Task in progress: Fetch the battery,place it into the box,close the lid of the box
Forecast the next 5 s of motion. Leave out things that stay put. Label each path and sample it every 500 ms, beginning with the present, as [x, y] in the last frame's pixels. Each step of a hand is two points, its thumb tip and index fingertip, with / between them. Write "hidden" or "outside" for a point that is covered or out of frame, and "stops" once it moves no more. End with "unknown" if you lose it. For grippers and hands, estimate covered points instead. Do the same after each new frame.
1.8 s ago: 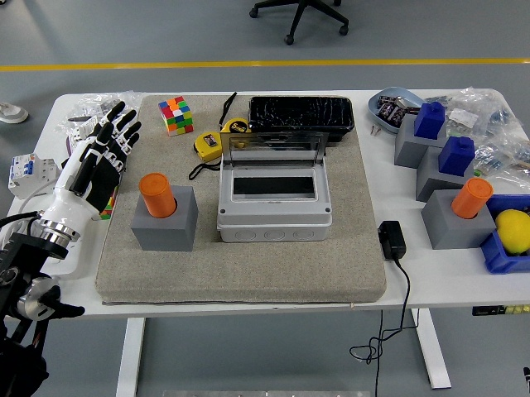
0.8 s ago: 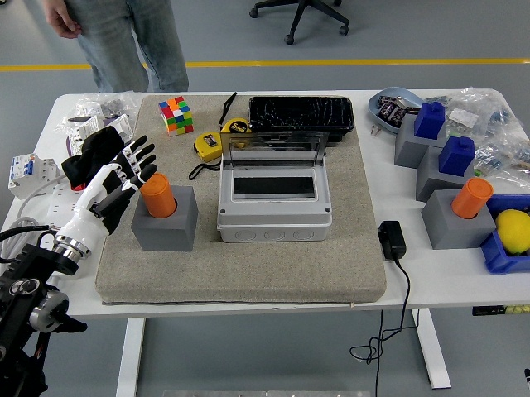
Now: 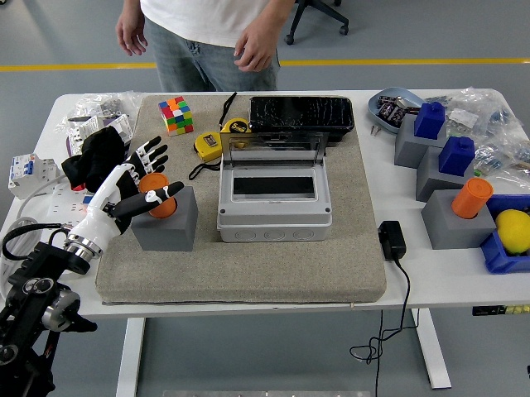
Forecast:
orange cylindrical battery: [158, 197] [158, 197] [158, 197] [158, 197] [157, 198] [153, 199] [150, 196] [148, 175] [157, 144] [200, 140] [244, 175]
left robot hand: [181, 185]/[159, 139] [190, 197]/[167, 146] [192, 195]/[172, 151] [192, 194]/[177, 160] [193, 193]/[173, 174] [190, 190]/[164, 181] [188, 181]/[162, 175] [186, 154]/[161, 151] [200, 123]/[173, 120] [259, 136]/[227, 124] [307, 184]/[275, 163]
human hand on the left: [138, 52]/[143, 50] outside outside [217, 39]/[218, 45] [213, 42]/[215, 47] stops
human hand on the right: [235, 55]/[236, 64] [265, 132]/[260, 151] stops

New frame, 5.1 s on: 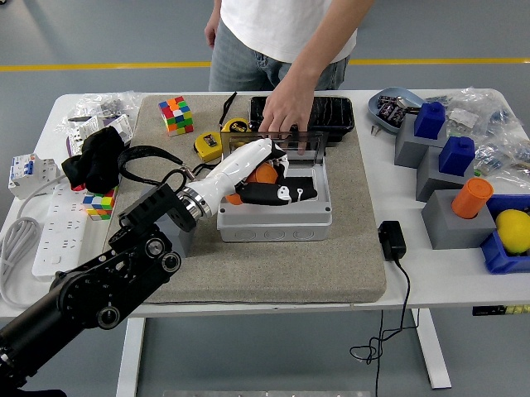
orange cylindrical battery: [252, 184] [262, 181] [261, 176] [260, 175] [259, 175] [259, 183] [261, 189] hidden hidden hidden hidden
left robot hand: [315, 194]/[283, 172] [324, 191]/[294, 169] [322, 186]/[292, 165] [321, 184]/[291, 164] [321, 185]/[291, 164] [321, 189]/[296, 165] [327, 190]/[316, 164] [337, 199]/[328, 190] [263, 58]/[295, 66] [241, 31]/[259, 34] [261, 87]/[251, 70]

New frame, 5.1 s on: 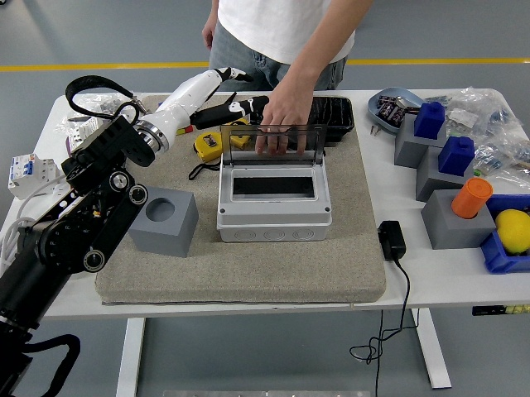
tinted transparent box lid: [273, 144] [273, 144] [274, 150] [275, 162] [275, 181] stops
left robot hand: [266, 101]/[250, 79] [272, 132]/[251, 104] [282, 154]/[259, 136] [295, 169]/[274, 152] [287, 187]/[272, 169] [236, 101]/[242, 98] [170, 47]/[201, 49] outside [8, 106]/[0, 93] [13, 104]/[0, 89] [14, 103]/[0, 87]
human hand on the left: [210, 45]/[211, 50] [210, 45]/[211, 50] [210, 44]/[211, 50] [209, 42]/[210, 47] [192, 36]/[192, 41] [146, 53]/[140, 57] [80, 57]/[72, 63] outside outside outside outside

